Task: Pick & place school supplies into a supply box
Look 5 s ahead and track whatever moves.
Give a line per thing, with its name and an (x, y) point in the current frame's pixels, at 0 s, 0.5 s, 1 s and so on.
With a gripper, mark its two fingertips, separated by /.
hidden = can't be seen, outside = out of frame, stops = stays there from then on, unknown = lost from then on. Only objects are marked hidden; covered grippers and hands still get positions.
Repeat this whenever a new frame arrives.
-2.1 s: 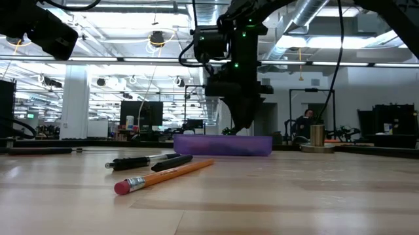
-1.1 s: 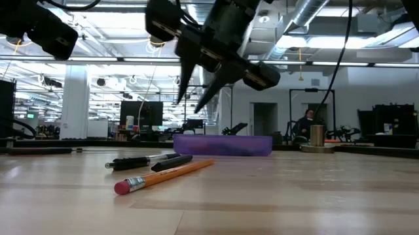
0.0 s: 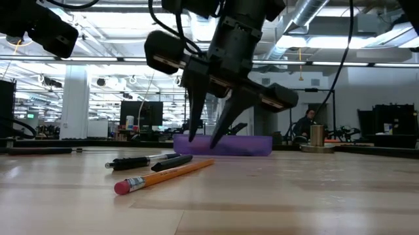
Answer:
orange pencil: (163, 176) (163, 176) (163, 176) (163, 176) (163, 176) (165, 175) (175, 175) (191, 175) (268, 172) (345, 169) (347, 168)
robot's left gripper: (66, 28)/(49, 17) (66, 28)/(49, 17) (66, 28)/(49, 17) (66, 28)/(49, 17) (66, 28)/(49, 17) (66, 28)/(49, 17) (66, 31)/(48, 21) (67, 44)/(49, 35) stops
robot's right gripper: (194, 140)/(211, 146) (197, 143)/(213, 148) (206, 146)/(221, 150) (205, 146)/(221, 150) (204, 146)/(219, 150) (203, 146)/(218, 150) (194, 189)/(211, 193) (205, 183)/(212, 184) (228, 184)/(229, 184) (296, 157)/(296, 157) (270, 138)/(270, 138)

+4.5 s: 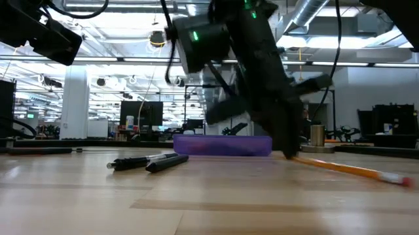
orange pencil: (345, 169) (347, 168) (350, 167) (352, 167) (352, 167) (352, 167) (352, 167) (352, 167) (352, 167) (348, 167) (336, 167)
robot's right gripper: (296, 157)/(296, 157) (270, 138)/(270, 138) (287, 134)/(289, 133) (313, 139)/(321, 131) (342, 159)/(348, 150) (306, 94)/(318, 94) (316, 161)/(332, 160) (316, 156)/(334, 155) (319, 156)/(336, 154) (330, 184)/(347, 179) (332, 183)/(334, 182)

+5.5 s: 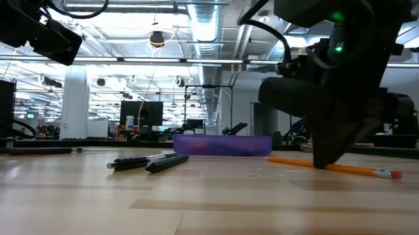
orange pencil: (335, 167) (313, 165) (308, 165) (308, 165) (308, 165) (309, 165) (312, 165) (319, 166) (343, 167) (347, 167) (347, 167)
robot's right gripper: (316, 173)/(317, 173) (299, 158)/(299, 158) (288, 150)/(288, 150) (274, 150)/(290, 150) (267, 158)/(291, 158) (281, 174)/(297, 176) (296, 177)/(297, 177) (288, 161)/(288, 161) (275, 137)/(275, 137) (304, 147)/(316, 144) (306, 164)/(331, 157)

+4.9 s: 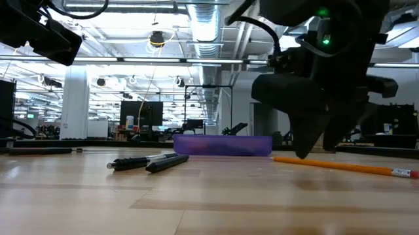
orange pencil: (347, 167) (346, 167) (332, 167) (334, 167) (328, 163) (326, 163) (327, 164) (327, 165) (327, 165) (327, 165) (322, 166)
robot's left gripper: (67, 47)/(49, 38) (67, 59)/(49, 52) (67, 73)/(48, 68) (67, 72)/(48, 67) (67, 71)/(49, 66) stops
robot's right gripper: (304, 155)/(328, 148) (312, 181)/(336, 177) (322, 181)/(325, 181) (319, 174)/(319, 174) (309, 151)/(309, 151) (299, 146)/(299, 146) (305, 144)/(322, 142) (286, 148)/(301, 152) (272, 150)/(289, 152) (275, 163)/(293, 163) (280, 173)/(282, 173)

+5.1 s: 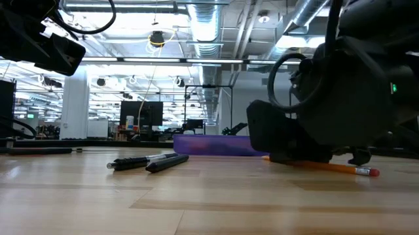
orange pencil: (321, 166) (336, 164) (335, 159) (327, 147) (304, 118) (269, 82) (254, 94) (238, 105) (226, 114) (225, 111) (225, 108)
robot's left gripper: (68, 69)/(50, 64) (68, 69)/(50, 64) (68, 69)/(50, 64) (68, 69)/(50, 63) (68, 69)/(50, 63) (68, 69)/(50, 63) (69, 67)/(51, 62) (71, 63)/(53, 55) (80, 64)/(67, 56) (81, 64)/(68, 56) (84, 65)/(73, 57)
robot's right gripper: (281, 172)/(282, 172) (285, 163)/(285, 163) (281, 157)/(281, 157) (279, 154)/(279, 154) (259, 124)/(259, 124) (231, 97)/(231, 97) (214, 99)/(215, 99) (196, 120)/(196, 120) (201, 130)/(201, 130) (201, 126)/(202, 126) (202, 123)/(202, 123)

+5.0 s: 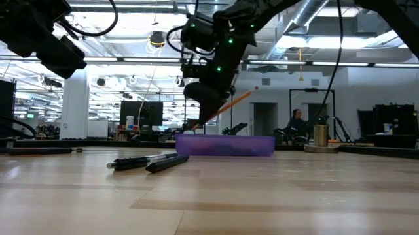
orange pencil: (225, 108) (226, 117) (225, 148) stops
robot's left gripper: (84, 65)/(73, 57) (87, 62)/(77, 53) (83, 62)/(71, 52) (56, 40)/(33, 27) (89, 49)/(75, 39) (133, 66)/(130, 58) (171, 79)/(174, 70) (164, 63)/(173, 55) (181, 112)/(193, 106) (153, 137)/(165, 137) (150, 145)/(163, 145)
robot's right gripper: (202, 123)/(202, 123) (201, 125)/(202, 125) (197, 122)/(202, 121) (157, 47)/(163, 55) (183, 45)/(190, 47) (225, 41)/(231, 41) outside outside outside outside outside

